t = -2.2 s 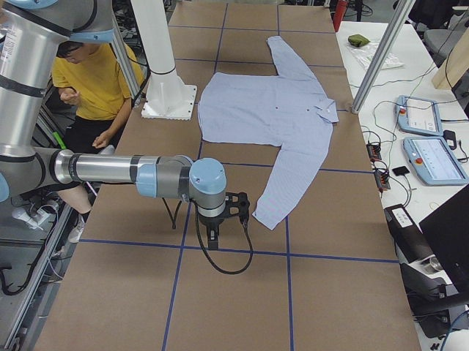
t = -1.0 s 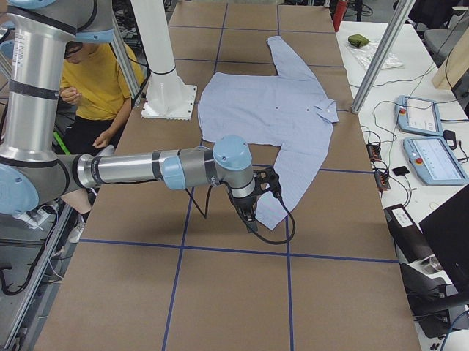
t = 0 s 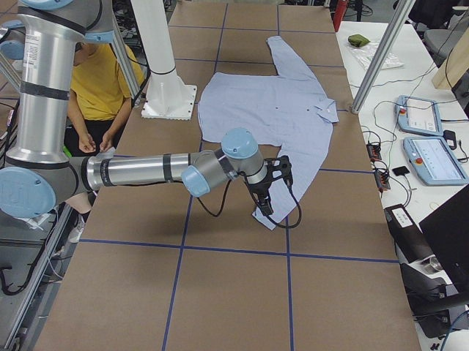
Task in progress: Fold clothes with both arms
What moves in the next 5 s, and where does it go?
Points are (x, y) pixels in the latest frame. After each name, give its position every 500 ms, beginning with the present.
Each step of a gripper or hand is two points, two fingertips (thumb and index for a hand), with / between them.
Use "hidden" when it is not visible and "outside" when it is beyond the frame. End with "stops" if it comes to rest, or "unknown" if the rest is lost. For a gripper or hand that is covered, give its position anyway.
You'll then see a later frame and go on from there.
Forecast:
light blue long-sleeved shirt: (274, 117) (274, 117) (274, 117) (274, 117) (274, 117) (274, 117) (274, 117) (274, 117) (274, 115) (272, 111) (270, 108)
hand on the right: (102, 146)/(100, 151) (102, 145)/(101, 151) outside outside outside outside outside (97, 137)/(94, 142) outside outside (97, 146)/(96, 151)
robot's right gripper: (268, 188)/(271, 212) (272, 190)/(271, 211) (268, 197)/(266, 214) (264, 205)/(262, 217) (261, 209)/(260, 220) (260, 209)/(258, 220) (259, 213)/(259, 216) (261, 205)/(261, 205) (283, 166)/(283, 166) (298, 119)/(298, 119) (296, 80)/(296, 81)

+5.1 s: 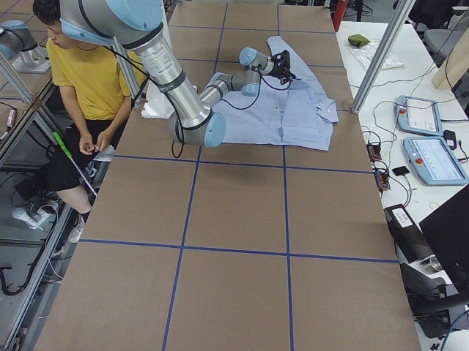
robot's left gripper: outside outside outside outside (286, 2)/(279, 8) (280, 22)/(275, 27) (272, 32)/(269, 37) (270, 37)/(269, 41) (271, 39)/(270, 41) stops
robot's right gripper: (294, 77)/(294, 78) (285, 80)/(285, 80) (282, 75)/(282, 80) (289, 68)/(288, 79) (302, 84)/(303, 97) (303, 114)/(308, 131) (297, 143)/(304, 163) (294, 145)/(301, 166) (291, 144)/(298, 165) stops

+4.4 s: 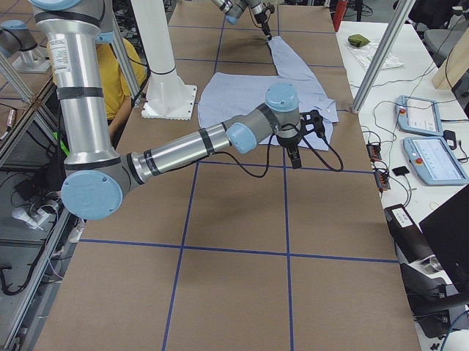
robot's left gripper: (270, 40)/(270, 42) (270, 41)/(270, 41) (272, 40)/(272, 40) (283, 37)/(283, 37) (286, 54)/(286, 54) (284, 77)/(284, 77) (277, 100)/(277, 100) (270, 108)/(269, 109) (265, 98)/(260, 102) (254, 75)/(248, 79) (244, 61)/(240, 65)
robot's right gripper: (290, 144)/(296, 166) (289, 144)/(296, 166) (289, 145)/(296, 167) (289, 146)/(295, 167) (289, 146)/(295, 167) (289, 145)/(295, 166) (289, 145)/(295, 166) (289, 145)/(295, 166) (283, 131)/(286, 152) (255, 115)/(254, 133) (228, 116)/(225, 131)

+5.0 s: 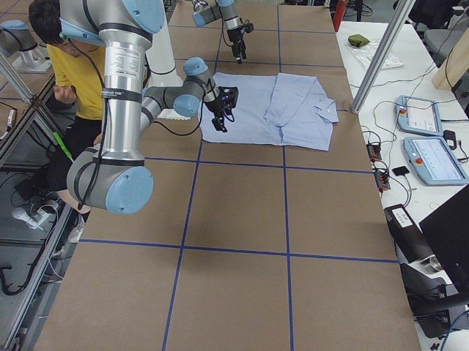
hand on the left: (71, 88)/(75, 94) (69, 79)/(69, 81) (67, 70)/(63, 68) (66, 64)/(58, 59) (68, 65)/(61, 60) (71, 67)/(63, 61) (74, 73)/(67, 68) (80, 98)/(73, 97) (86, 123)/(80, 127) (91, 144)/(86, 151) (93, 145)/(87, 152)
robot's left gripper: (245, 61)/(240, 65) (231, 65)/(229, 71) (225, 69)/(222, 74) (222, 73)/(221, 75) (221, 73)/(220, 76) (219, 74)/(219, 76) (218, 75)/(217, 77) stops
robot's right gripper: (229, 116)/(226, 131) (220, 116)/(216, 131) (218, 116)/(215, 131) (218, 116)/(214, 131) (218, 116)/(214, 131) (217, 116)/(214, 131) (217, 116)/(214, 131) (215, 116)/(212, 131) (214, 116)/(210, 131) (214, 123)/(210, 134) (211, 133)/(208, 140)

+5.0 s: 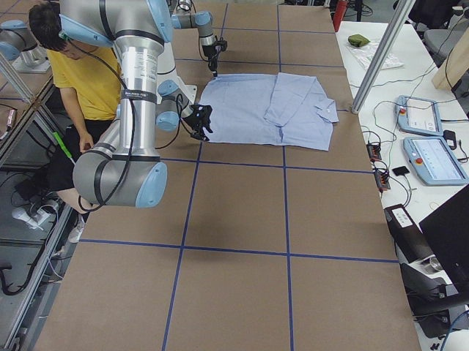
light blue long-sleeved shirt: (267, 110) (267, 110) (267, 110) (267, 110) (267, 110) (267, 110) (267, 110) (267, 110) (262, 107) (255, 103) (251, 101)
hand on the left: (93, 145)/(87, 152) (92, 143)/(86, 150) (90, 141)/(86, 147) (89, 140)/(85, 145) (85, 133)/(82, 139) (85, 126)/(82, 131) (88, 118)/(85, 124) (85, 115)/(84, 121) (86, 111)/(85, 117) (88, 107)/(86, 113) (89, 106)/(86, 112)
robot's left gripper: (216, 78)/(216, 78) (216, 78)/(216, 78) (216, 78)/(216, 78) (216, 78)/(216, 78) (216, 78)/(216, 78) (216, 78)/(216, 78) (216, 78)/(216, 78) (216, 78)/(216, 78) (215, 78)/(215, 78) (211, 63)/(211, 63) (203, 31)/(203, 31)
robot's right gripper: (212, 133)/(208, 140) (207, 135)/(204, 142) (205, 138)/(202, 144) (203, 138)/(202, 142) (203, 139)/(202, 143) (205, 139)/(204, 143) (207, 137)/(205, 141) (208, 138)/(206, 142) (208, 137)/(208, 137) (203, 115)/(203, 115) (202, 95)/(202, 95)

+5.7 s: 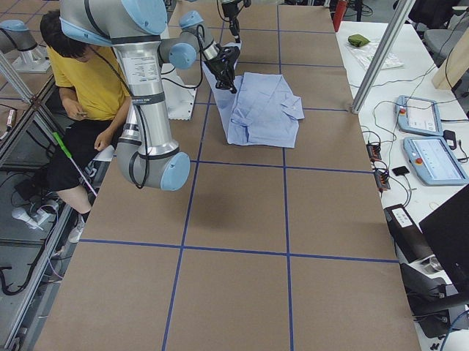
light blue long-sleeved shirt: (257, 105) (263, 106) (266, 108) (267, 109) (269, 110) stops
hand on the left: (85, 113)/(83, 118) (92, 125)/(88, 129) (91, 123)/(87, 128) (89, 117)/(87, 123) (89, 116)/(87, 121) (86, 113)/(86, 119) (85, 111)/(83, 117) (86, 113)/(81, 119) (90, 121)/(85, 126) (93, 129)/(89, 134) (96, 134)/(92, 140)
hand on the right: (97, 143)/(95, 148) (94, 140)/(93, 147) (93, 138)/(91, 145) (93, 138)/(91, 144) (93, 138)/(90, 144) (93, 139)/(91, 144) (93, 130)/(90, 136) (93, 120)/(89, 127) (93, 127)/(89, 134) (94, 134)/(90, 140) (95, 138)/(90, 145)
robot's left gripper: (238, 44)/(238, 44) (259, 47)/(259, 47) (274, 60)/(274, 60) (283, 74)/(283, 74) (290, 70)/(290, 70) (292, 67)/(292, 68) (288, 64)/(285, 69) (268, 59)/(263, 65) (249, 68)/(245, 73) (245, 73)/(242, 78) (242, 77)/(239, 80)
robot's right gripper: (235, 93)/(235, 93) (267, 100)/(267, 100) (290, 118)/(290, 118) (298, 132)/(297, 133) (302, 135)/(302, 135) (302, 134)/(302, 134) (302, 124)/(298, 133) (297, 118)/(292, 133) stops

